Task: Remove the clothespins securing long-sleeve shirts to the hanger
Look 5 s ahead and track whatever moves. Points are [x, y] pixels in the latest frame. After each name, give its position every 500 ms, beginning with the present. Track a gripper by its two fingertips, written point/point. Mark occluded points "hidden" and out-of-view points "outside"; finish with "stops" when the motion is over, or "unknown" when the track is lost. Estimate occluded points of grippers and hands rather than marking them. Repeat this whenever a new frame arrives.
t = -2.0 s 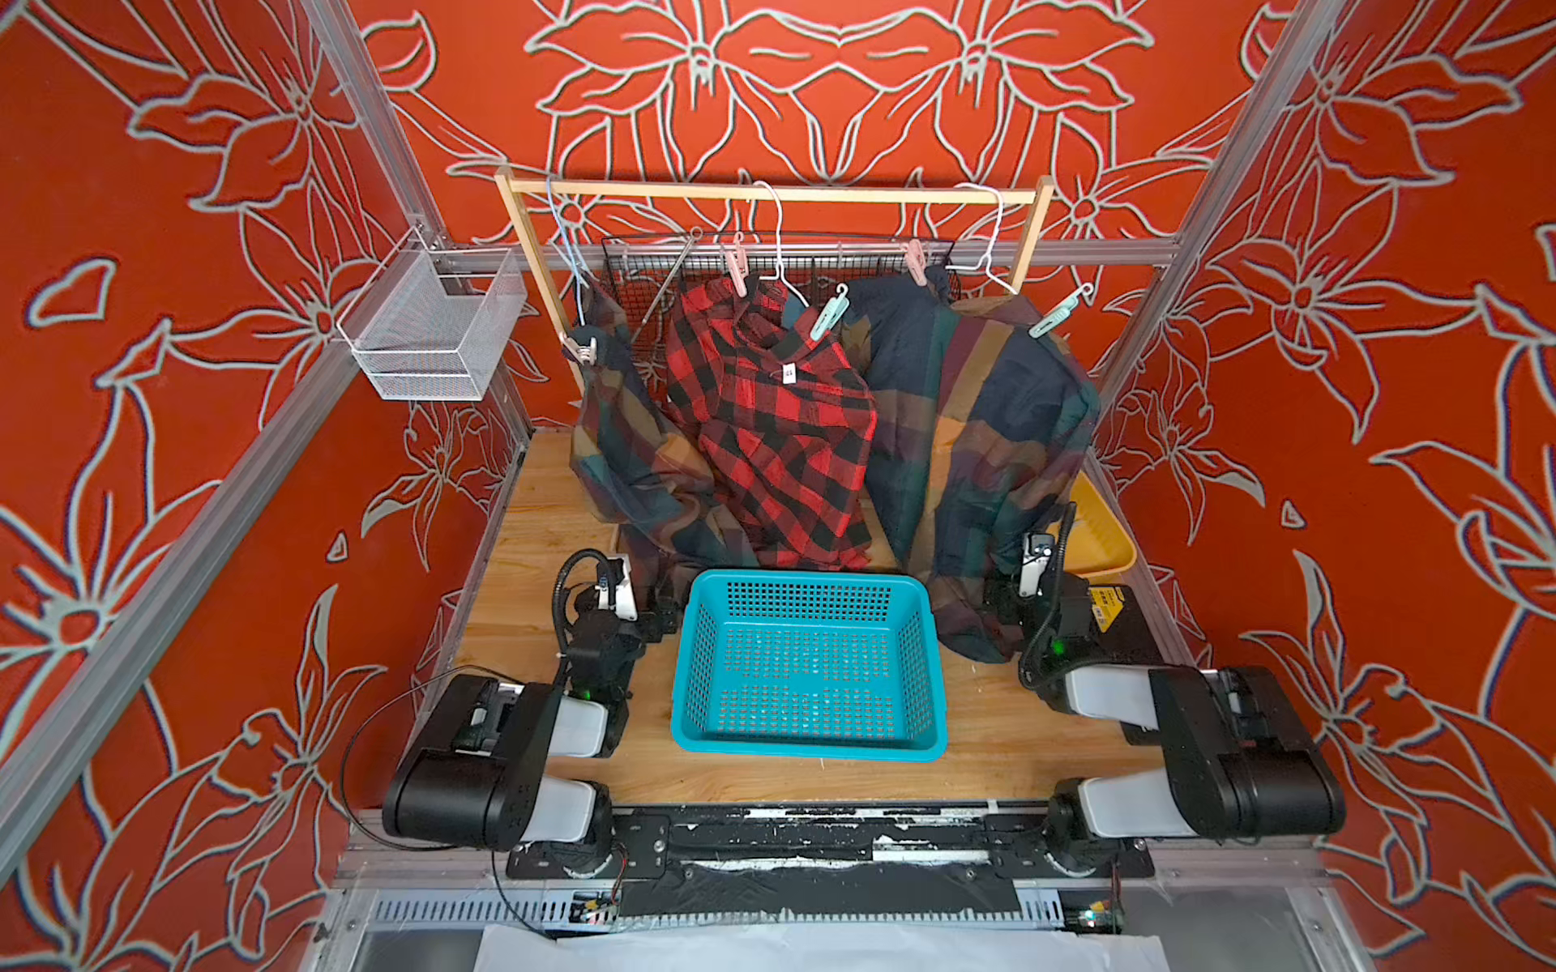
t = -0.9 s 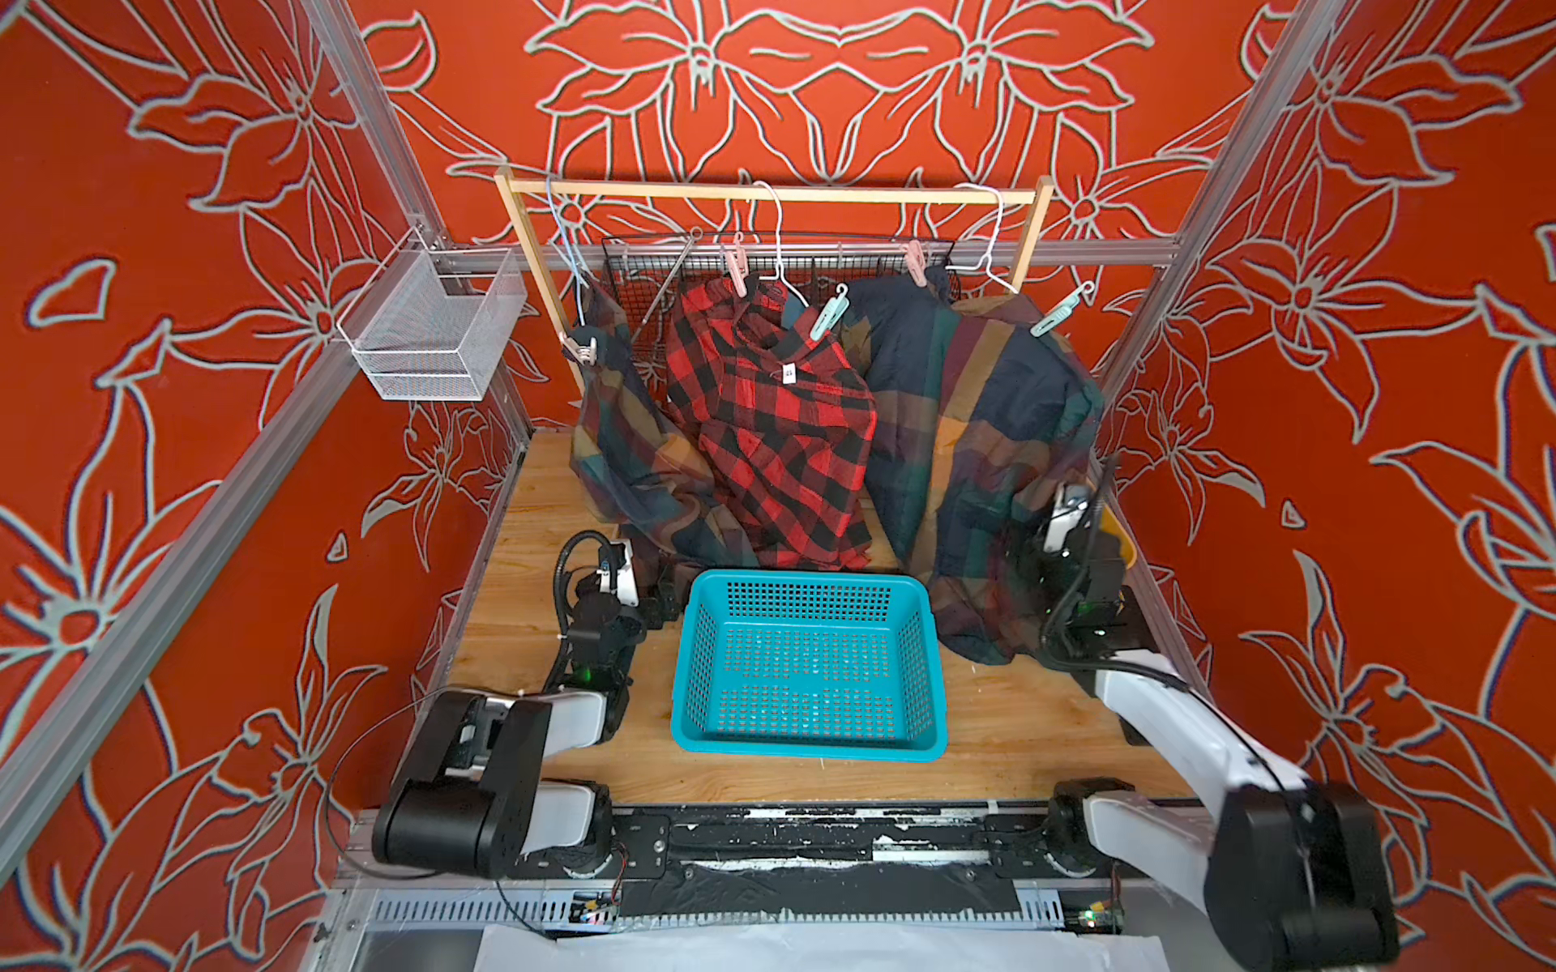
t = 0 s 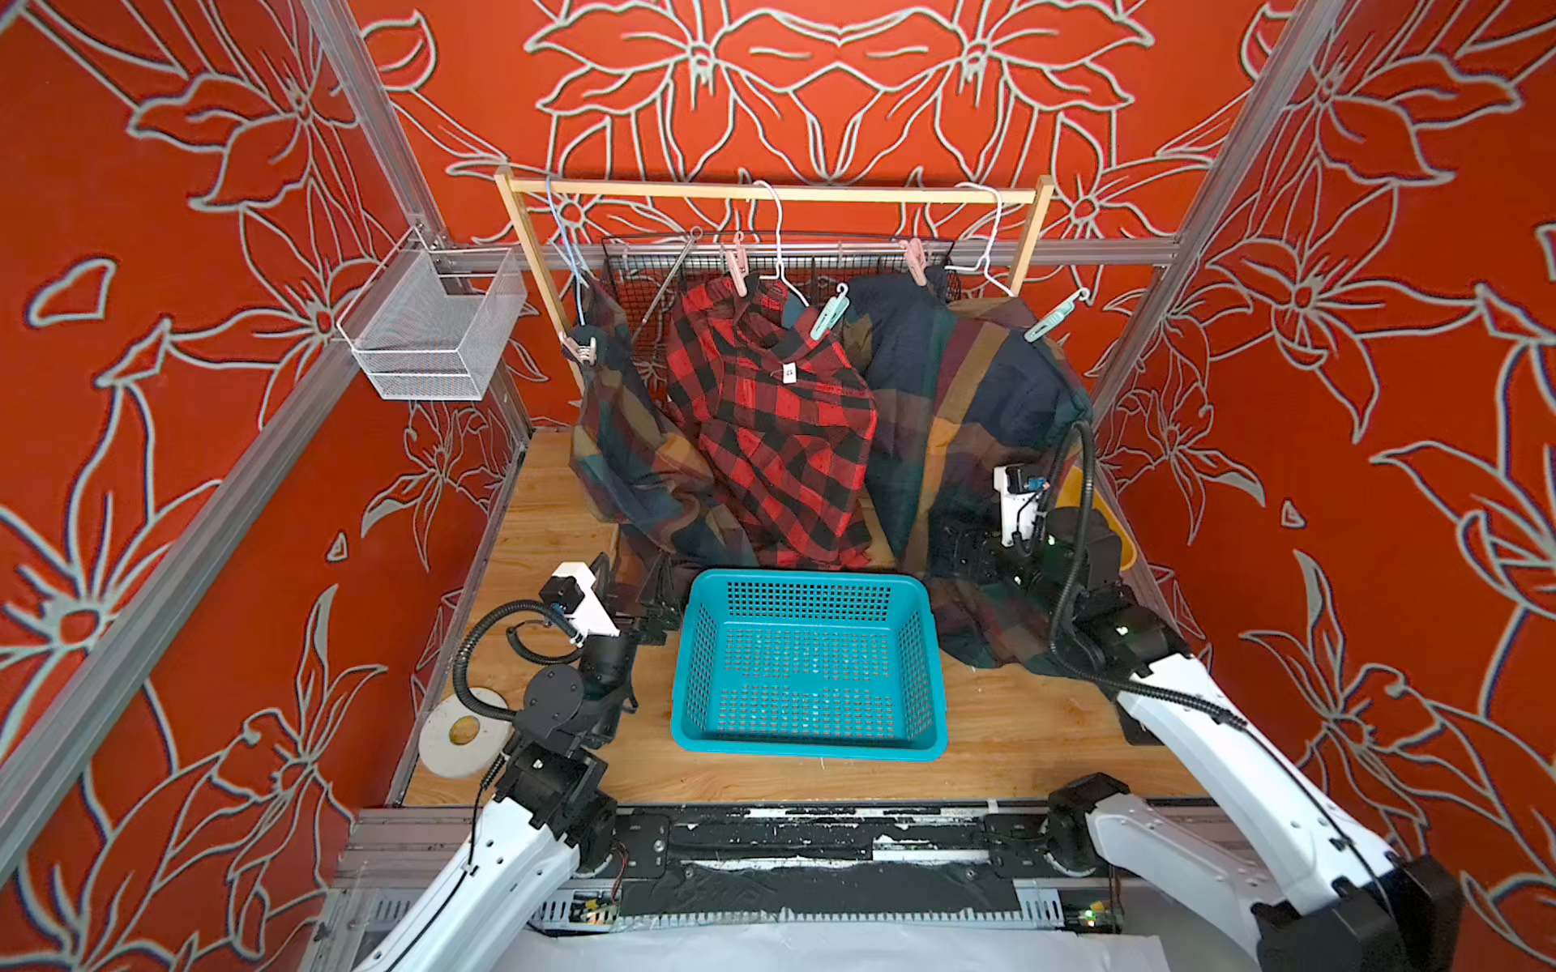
red and black plaid shirt: [773, 418] [773, 418] [773, 418] [773, 418] [773, 418] [769, 420] [764, 422] [768, 418] [777, 414] [795, 417] [813, 421]
white wire hanger: [776, 292] [776, 292] [776, 292] [776, 292] [776, 292] [767, 293] [756, 293] [763, 288] [777, 281] [798, 287] [819, 293]
mint green clothespin: [829, 313] [829, 313] [829, 313] [829, 313] [829, 313] [821, 315] [812, 317] [820, 309] [834, 301] [861, 311] [888, 322]
pink clothespin: [737, 265] [737, 265] [737, 265] [737, 265] [737, 265] [724, 270] [709, 275] [718, 268] [731, 258] [750, 259] [769, 259]
left gripper: [659, 566]/[676, 571] [679, 542]/[692, 551] [700, 527]/[713, 540] [720, 513]/[736, 532] [736, 500]/[753, 522] [734, 491]/[749, 513] [734, 491]/[749, 513] [736, 491]/[750, 513] [740, 489]/[755, 511] [747, 480]/[762, 500] [754, 472]/[769, 490]
right gripper: [943, 542]/[948, 518] [966, 562]/[971, 536] [941, 523]/[944, 494] [904, 469]/[906, 437] [865, 420]/[866, 387] [830, 396]/[833, 373] [827, 383]/[832, 371] [835, 378]/[840, 366] [849, 372]/[853, 359] [874, 383]/[878, 371] [899, 394]/[902, 382]

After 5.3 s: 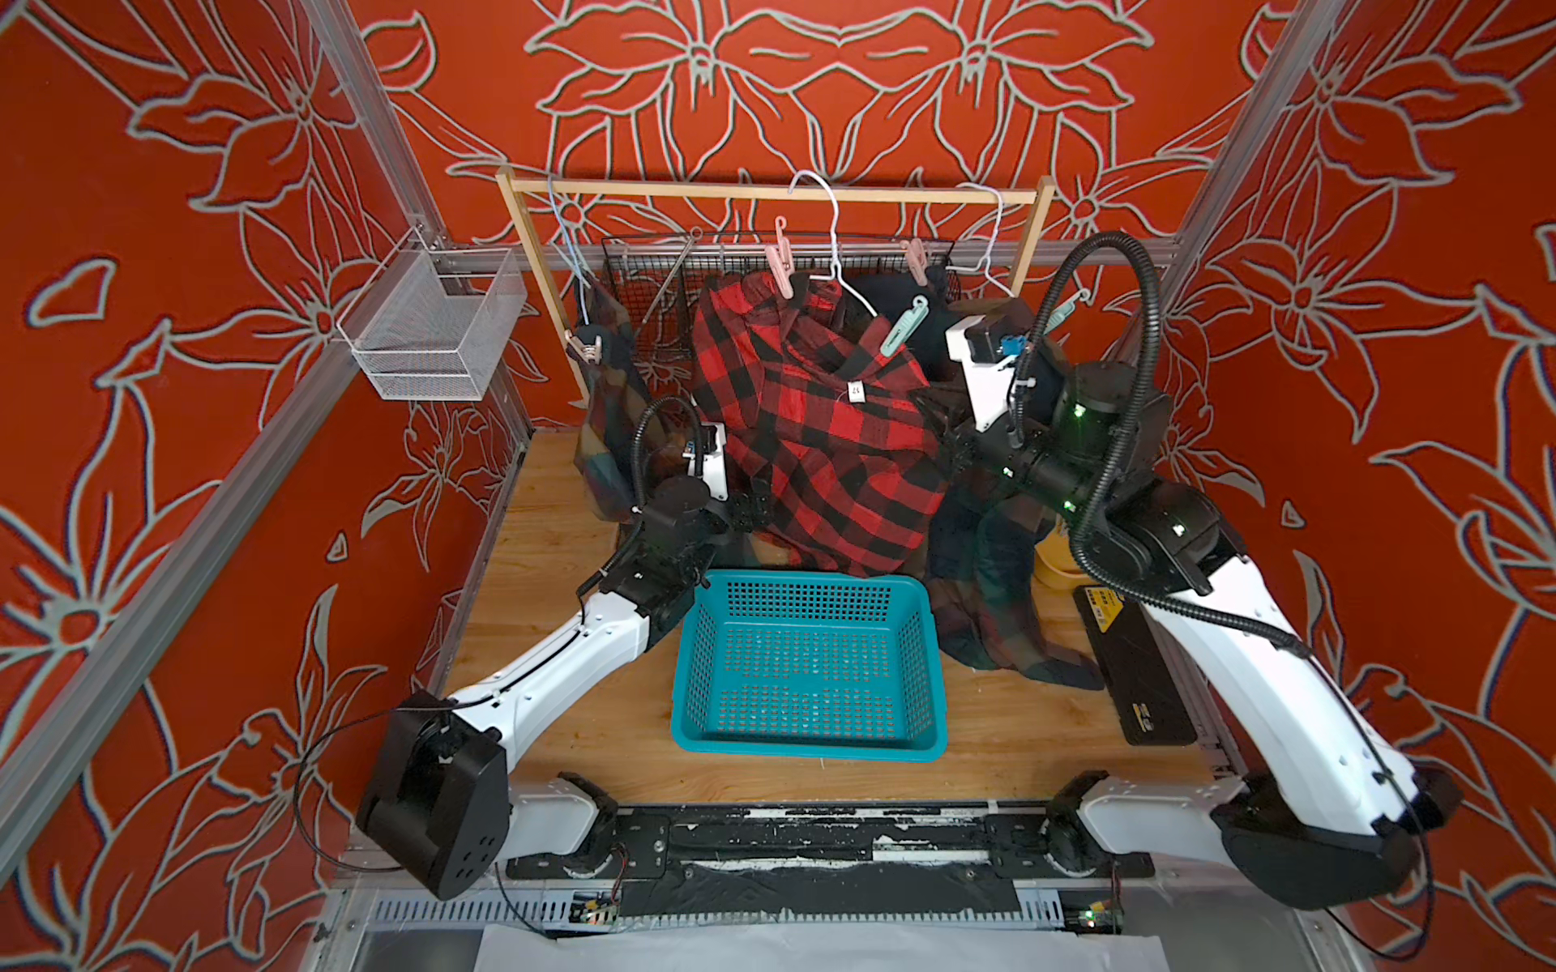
red and black plaid shirt: [824, 423] [826, 447] [821, 438] [812, 410] [810, 369] [787, 356] [803, 446] [831, 522] [847, 547] stops
white wire hanger: [832, 296] [827, 335] [817, 319] [805, 275] [797, 212] [783, 172] [802, 274] [832, 368] [854, 400] stops
mint green clothespin: [905, 328] [902, 364] [895, 347] [891, 307] [902, 252] [908, 219] [918, 314] [924, 394] [931, 423] stops
pink clothespin: [780, 260] [772, 301] [757, 285] [738, 238] [723, 161] [699, 109] [726, 220] [773, 321] [803, 359] stops
left gripper: [759, 467]/[773, 484] [761, 452]/[775, 469] [765, 433]/[780, 450] [768, 407]/[783, 426] [796, 384]/[809, 408] [854, 385]/[863, 405] [870, 459]/[877, 475] [830, 518]/[837, 534] [773, 520]/[781, 538] [753, 504]/[764, 523] [757, 493]/[768, 512]
right gripper: [914, 401]/[917, 389] [912, 437]/[915, 425] [906, 422]/[909, 410] [899, 388]/[901, 376] [899, 344]/[902, 331] [896, 320]/[901, 305] [913, 403]/[917, 390] [924, 469]/[929, 457] [934, 492]/[938, 480] stops

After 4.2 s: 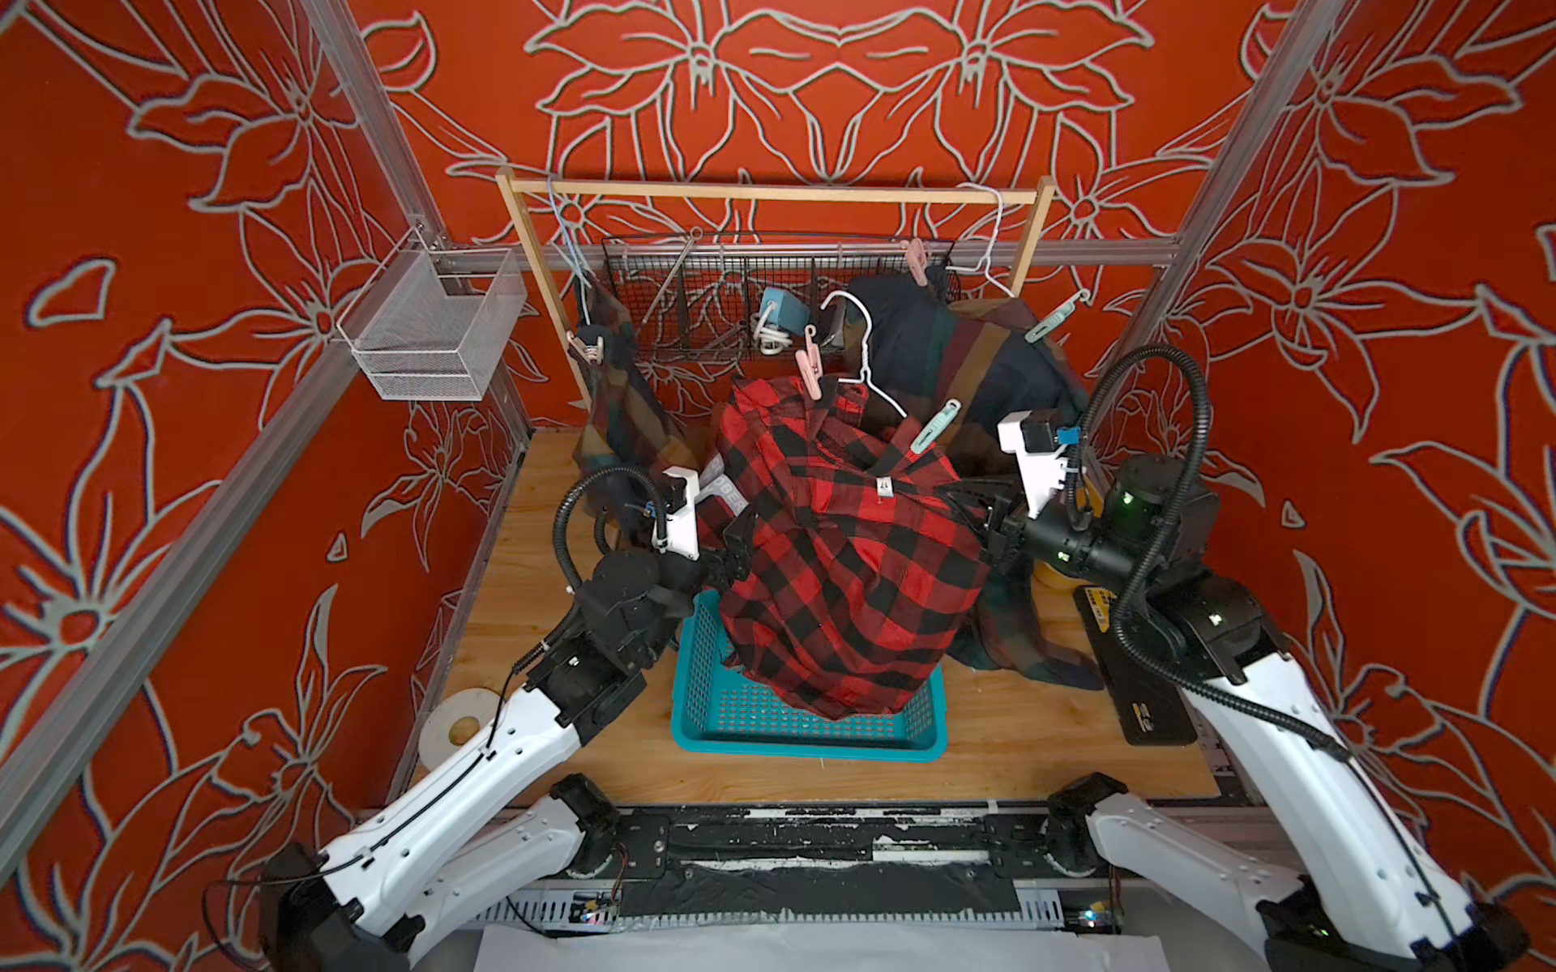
red and black plaid shirt: [851, 549] [850, 548] [849, 547] [850, 550] [852, 553] [853, 557] [852, 560] [850, 565] [849, 572] [846, 600] [848, 612]
white wire hanger: [861, 403] [855, 403] [850, 403] [854, 407] [860, 412] [864, 418] [858, 430] [853, 433] [849, 428] [840, 467] [833, 491]
mint green clothespin: [936, 428] [937, 429] [938, 430] [944, 435] [952, 440] [958, 447] [956, 457] [955, 459] [953, 455] [921, 487] [905, 506]
pink clothespin: [810, 364] [800, 362] [790, 360] [794, 363] [801, 366] [805, 372] [796, 384] [788, 390] [780, 393] [780, 435] [780, 457]
left gripper: [751, 510]/[761, 530] [755, 499]/[765, 519] [758, 488]/[770, 508] [756, 490]/[768, 510] [753, 494]/[764, 516] [750, 499]/[760, 520] [744, 502]/[756, 522] [755, 519]/[767, 539] [778, 546]/[790, 566] [776, 587]/[786, 607] [765, 570]/[775, 593]
right gripper: [938, 496]/[943, 484] [941, 497]/[946, 485] [943, 498]/[948, 486] [946, 503]/[950, 491] [948, 510]/[953, 498] [950, 517]/[955, 505] [949, 528]/[954, 516] [946, 531]/[951, 518] [942, 528]/[947, 516] [920, 556]/[925, 544] [911, 569]/[916, 556]

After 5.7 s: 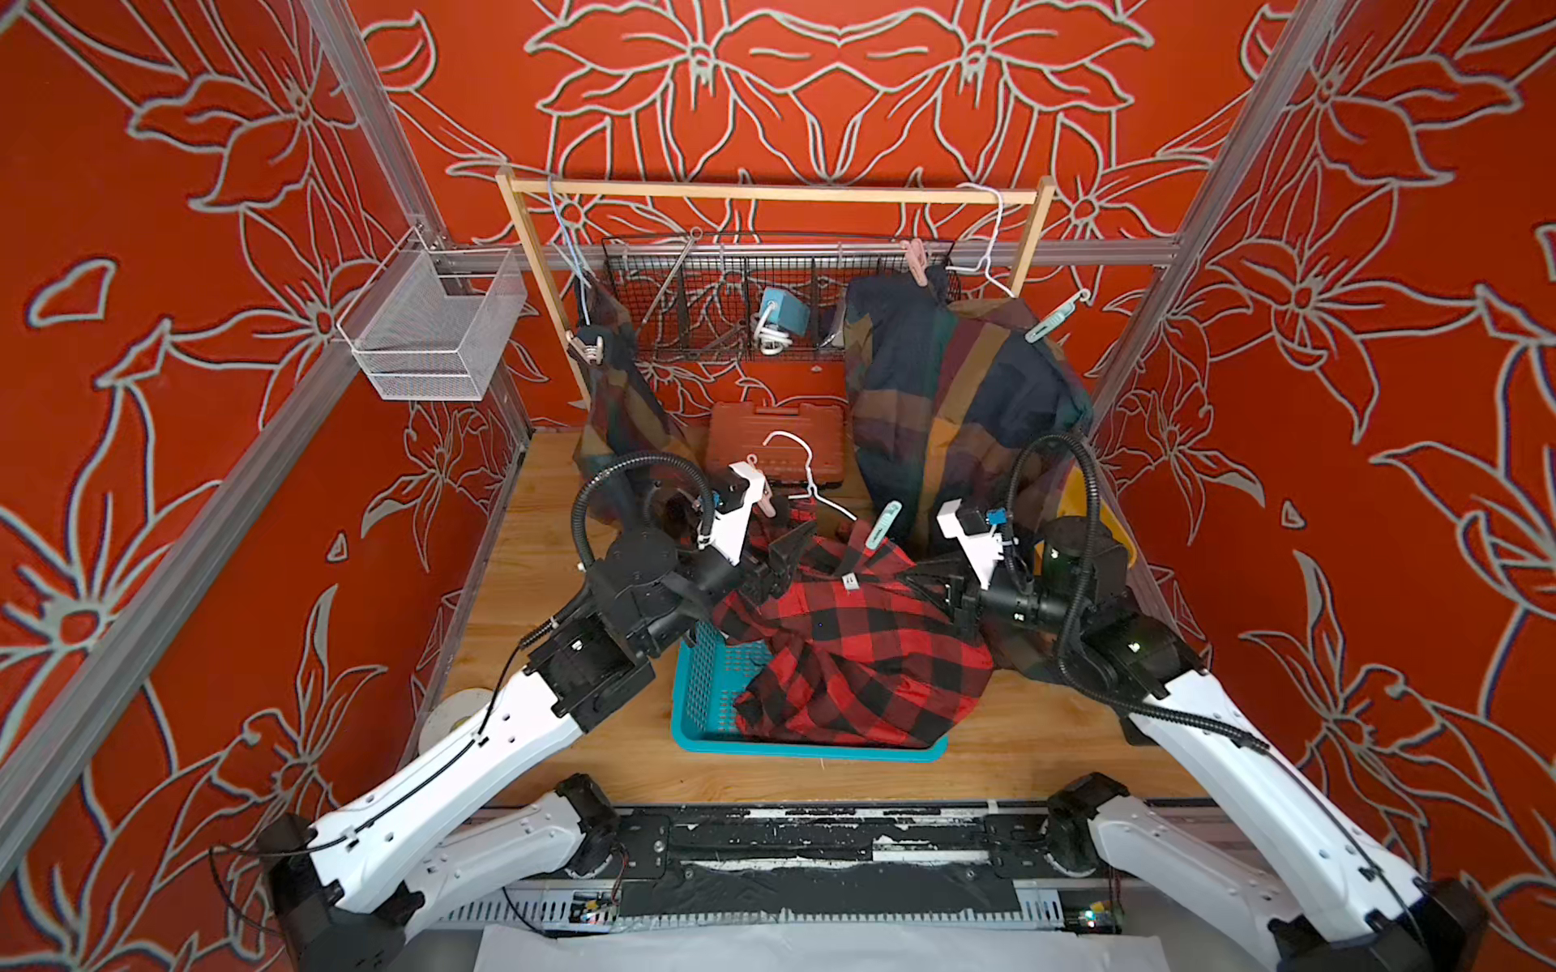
white wire hanger: [812, 515] [807, 526] [803, 528] [798, 527] [791, 531] stops
mint green clothespin: [883, 525] [874, 537] [866, 539] [860, 537] [854, 540] [848, 545] [848, 547] [848, 547] [848, 547] [849, 547] [875, 520]
left gripper: [810, 520]/[817, 535] [811, 497]/[817, 509] [806, 483]/[811, 492] [799, 482]/[804, 491] [794, 488]/[799, 497] stops
right gripper: [897, 581]/[902, 569] [892, 589]/[897, 577] [887, 590]/[892, 578] [886, 584]/[891, 563] [880, 585]/[890, 549] [866, 588]/[883, 539] [851, 573]/[868, 525] [846, 560]/[864, 516] [842, 555]/[859, 521] [844, 544]/[853, 530] [871, 518]/[878, 503]

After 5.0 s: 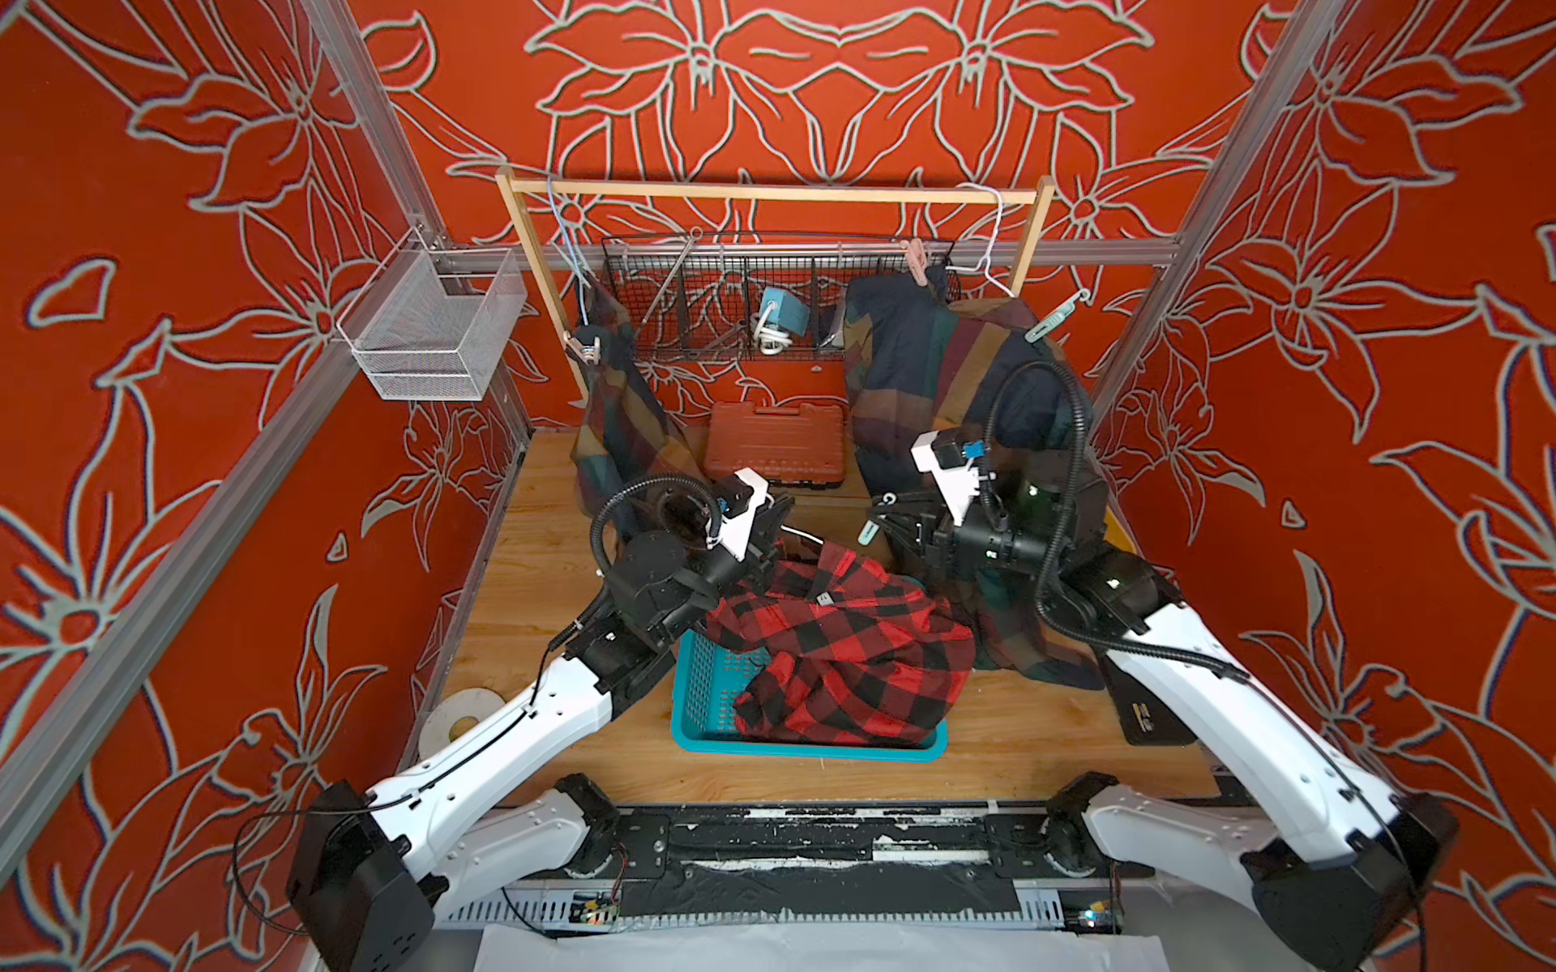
white wire hanger: [785, 537] [786, 537] [788, 537] [789, 537] [790, 537] [791, 536] [793, 535] [795, 538] [798, 543] [804, 543] [835, 530]
mint green clothespin: [875, 520] [979, 519] [1062, 578] [1075, 564] hidden hidden hidden hidden hidden [1062, 525] hidden
left gripper: [788, 496]/[793, 505] [789, 496]/[794, 505] [793, 496]/[797, 505] [794, 494]/[799, 504] [797, 496]/[802, 505] [798, 495]/[803, 504] [801, 491]/[806, 501] [808, 494]/[813, 504] [813, 500]/[818, 509] [814, 509]/[822, 523] [801, 507]/[814, 524]
right gripper: [870, 518]/[878, 503] [974, 519]/[982, 506] [1062, 576]/[1067, 564] [1068, 542]/[1079, 527] [1061, 509]/[1078, 488] [1045, 519]/[1066, 493] [987, 566]/[1018, 536] [891, 585]/[919, 543] [848, 577]/[870, 544] [832, 563]/[845, 543] [861, 550]/[869, 539]

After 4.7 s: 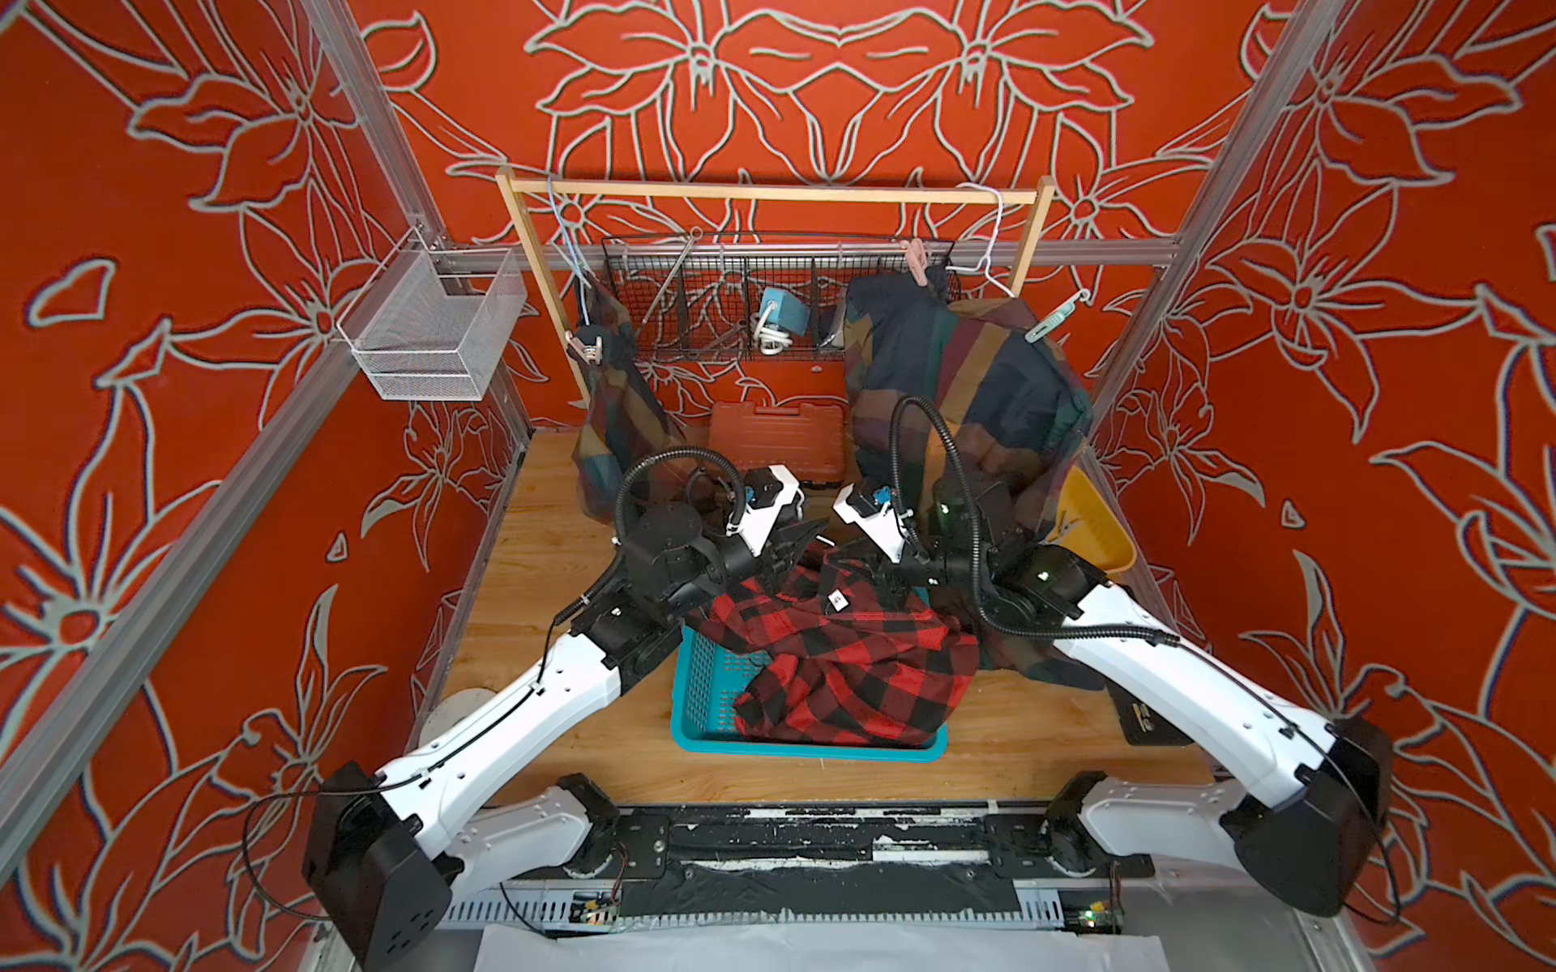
white wire hanger: [807, 542] [853, 522] [857, 538] [851, 550] [843, 554] [842, 554] [839, 550] [841, 579] [848, 585] stops
pink clothespin: hidden [805, 493] [801, 509] [793, 524] [785, 533] [785, 538] [783, 537] [767, 530] [757, 516] [759, 505] [759, 503]
left gripper: [814, 513]/[824, 530] [793, 503]/[807, 520] [798, 537]/[813, 549] [801, 546]/[815, 558] [804, 539]/[818, 554] [803, 525]/[810, 542] [798, 516]/[803, 533] [782, 506]/[786, 523] [765, 492]/[772, 504] [766, 481]/[773, 493] [768, 479]/[776, 491]
right gripper: [832, 559]/[841, 547] [880, 544]/[887, 535] [884, 556]/[889, 547] [880, 567]/[885, 557] [870, 571]/[875, 561] [869, 571]/[873, 561] [864, 569]/[868, 559] [868, 596]/[875, 586] [879, 605]/[887, 593] [873, 593]/[887, 571] [814, 573]/[834, 549]

